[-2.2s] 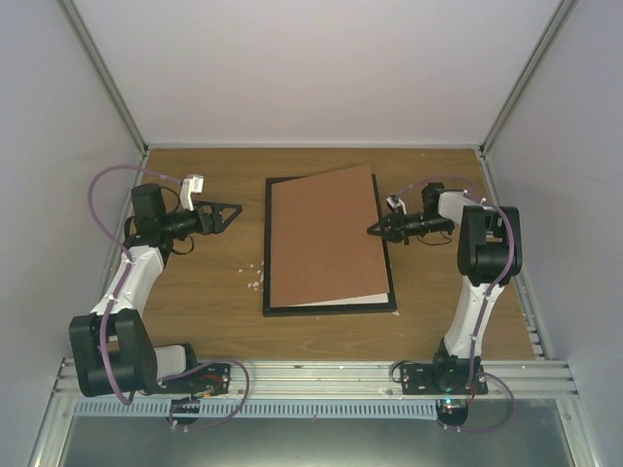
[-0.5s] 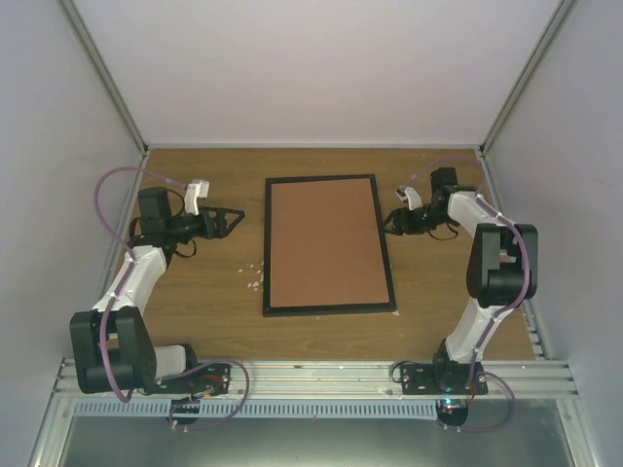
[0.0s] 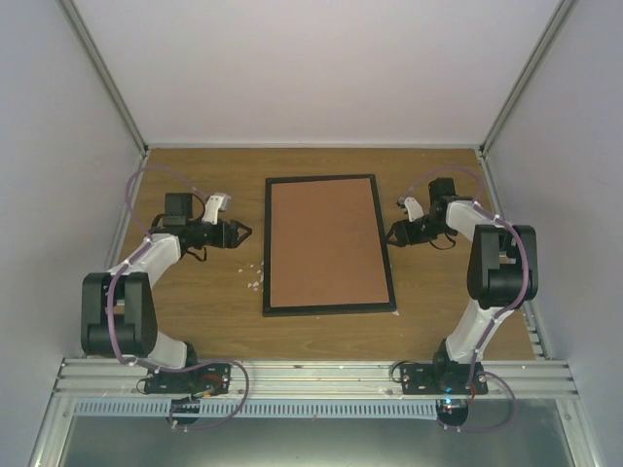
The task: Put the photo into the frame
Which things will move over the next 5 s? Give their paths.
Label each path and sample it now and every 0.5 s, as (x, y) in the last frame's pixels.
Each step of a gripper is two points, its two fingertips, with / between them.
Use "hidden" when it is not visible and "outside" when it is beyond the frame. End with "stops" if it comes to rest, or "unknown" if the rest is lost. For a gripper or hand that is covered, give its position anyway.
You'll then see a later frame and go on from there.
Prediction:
black picture frame: (325, 245) (325, 245) (325, 245) (327, 245) (328, 245) (328, 245) (327, 245) (323, 252) (320, 261) stops
brown backing board: (325, 244) (325, 244) (325, 244) (327, 244) (328, 243) (328, 243) (327, 243) (323, 251) (320, 260) stops
robot's left gripper: (233, 229)/(251, 231) (245, 244)/(256, 247) (258, 251)/(260, 252) (256, 248)/(263, 251) (249, 239)/(265, 245) (251, 235)/(265, 239) (251, 231)/(264, 235) (242, 230)/(258, 236) (246, 231)/(261, 236) stops
robot's right gripper: (386, 241)/(399, 238) (383, 245)/(397, 242) (375, 248)/(389, 244) (375, 246)/(388, 241) (371, 222)/(388, 218) (369, 209)/(384, 207) (366, 208)/(378, 206) (363, 229)/(377, 226) (379, 207)/(393, 207) (379, 205)/(394, 206) (374, 203)/(387, 203)

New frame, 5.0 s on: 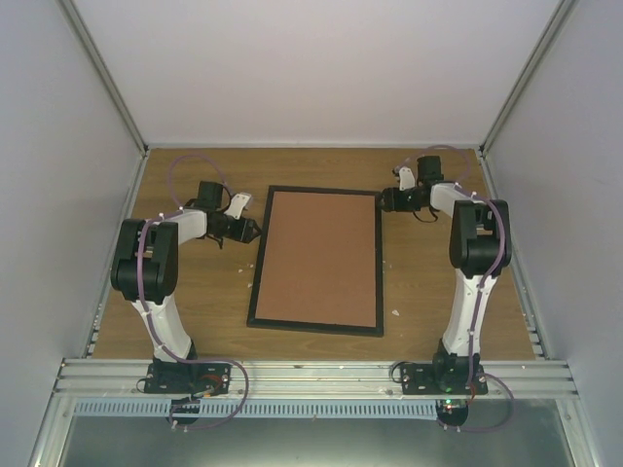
black picture frame: (319, 260) (317, 260) (316, 261) (314, 263) (311, 267) (310, 270) (310, 270) (310, 270) (310, 270) (310, 270) (314, 266)
brown backing board: (319, 259) (317, 259) (316, 260) (314, 262) (311, 266) (310, 269) (310, 269) (310, 269) (310, 269) (310, 269) (314, 265)
robot's left gripper: (247, 229)/(261, 233) (246, 227)/(260, 231) (243, 225)/(260, 230) (296, 185)/(311, 199) (336, 209)/(345, 221) (328, 216)/(335, 226) (309, 214)/(324, 230) (240, 216)/(266, 230) (208, 233)/(236, 239) (207, 234)/(236, 239) (213, 229)/(242, 233)
robot's right gripper: (374, 203)/(388, 203) (369, 200)/(383, 196) (367, 198)/(382, 189) (354, 206)/(367, 200) (361, 216)/(373, 214) (359, 220)/(371, 218) (354, 220)/(367, 217) (318, 231)/(328, 218) (278, 266)/(283, 249) (273, 231)/(281, 217) (292, 213)/(302, 201)

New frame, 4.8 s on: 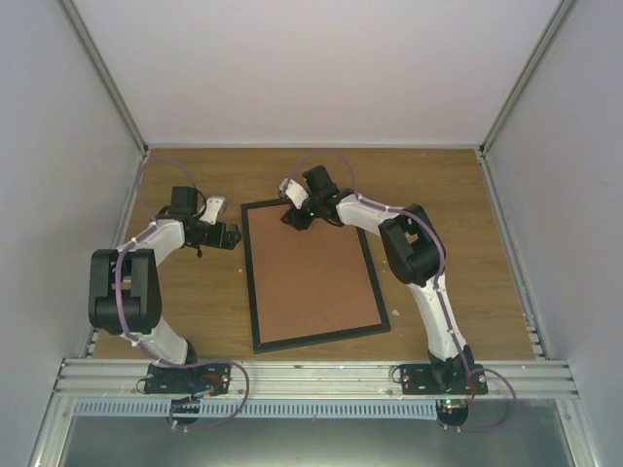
black picture frame: (310, 270) (320, 260) stops
brown backing board: (310, 269) (320, 259) stops
robot's left gripper: (212, 233)/(240, 238) (228, 213)/(255, 218) (241, 185)/(268, 189) (243, 200)/(269, 202) (248, 201)/(272, 202) (251, 200)/(272, 203) (253, 199)/(273, 203) (255, 197)/(275, 204) (251, 206)/(272, 212) (237, 220)/(259, 222) (243, 239)/(264, 240)
robot's right gripper: (284, 220)/(294, 207) (310, 204)/(321, 194) (305, 219)/(315, 207) (301, 224)/(309, 210) (302, 224)/(309, 210) (302, 223)/(309, 210) (301, 222)/(308, 209) (300, 221)/(308, 208) (300, 221)/(308, 208) (297, 231)/(304, 218) (290, 247)/(295, 233)

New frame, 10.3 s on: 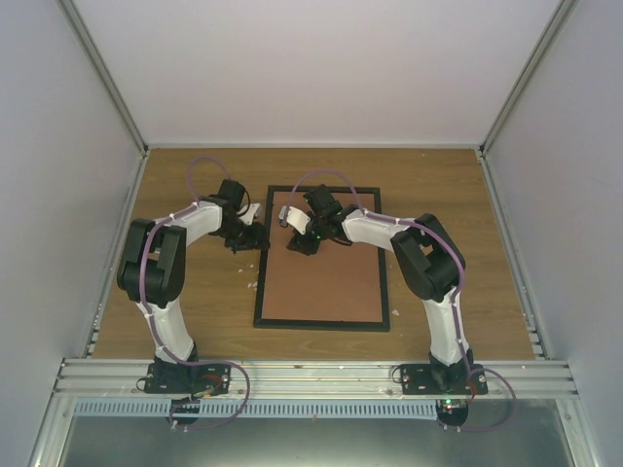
black picture frame: (322, 258) (322, 258) (322, 258) (322, 258) (322, 258) (322, 258) (323, 258) (329, 252) (336, 244) stops
brown backing board: (322, 257) (322, 257) (322, 257) (322, 257) (322, 257) (322, 257) (323, 257) (329, 251) (336, 243) stops
robot's left gripper: (253, 248)/(269, 247) (253, 247)/(269, 246) (244, 235)/(263, 248) (252, 264)/(263, 283) (246, 270)/(260, 285) (253, 250)/(264, 258) (238, 216)/(263, 226) (230, 205)/(256, 209) (244, 242)/(270, 246) (243, 257)/(267, 260) (248, 259)/(272, 262)
robot's right gripper: (290, 248)/(296, 233) (290, 248)/(296, 233) (294, 261)/(298, 246) (297, 268)/(301, 254) (296, 271)/(300, 256) (298, 243)/(304, 232) (322, 204)/(331, 196) (338, 192)/(348, 187) (329, 218)/(339, 208) (294, 258)/(300, 242) (291, 260)/(298, 242)

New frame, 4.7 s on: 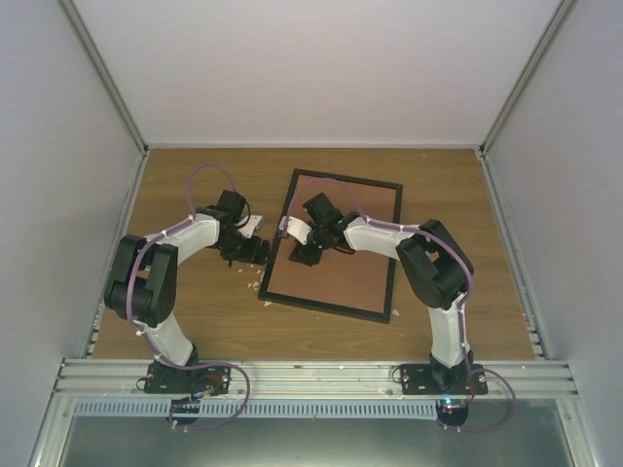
robot's left gripper: (246, 257)/(270, 261) (249, 259)/(273, 262) (253, 256)/(275, 258) (254, 256)/(274, 259) (258, 257)/(277, 260) (259, 255)/(280, 259) (269, 224)/(292, 229) (275, 236)/(298, 242) (271, 256)/(292, 264) (264, 236)/(287, 242) (264, 237)/(287, 243)
robot's right gripper: (291, 259)/(297, 242) (291, 260)/(298, 241) (291, 259)/(299, 240) (292, 259)/(299, 240) (292, 259)/(300, 240) (296, 254)/(305, 236) (349, 206)/(368, 196) (380, 215)/(400, 214) (372, 216)/(389, 215) (386, 197)/(401, 196) (384, 201)/(397, 201)

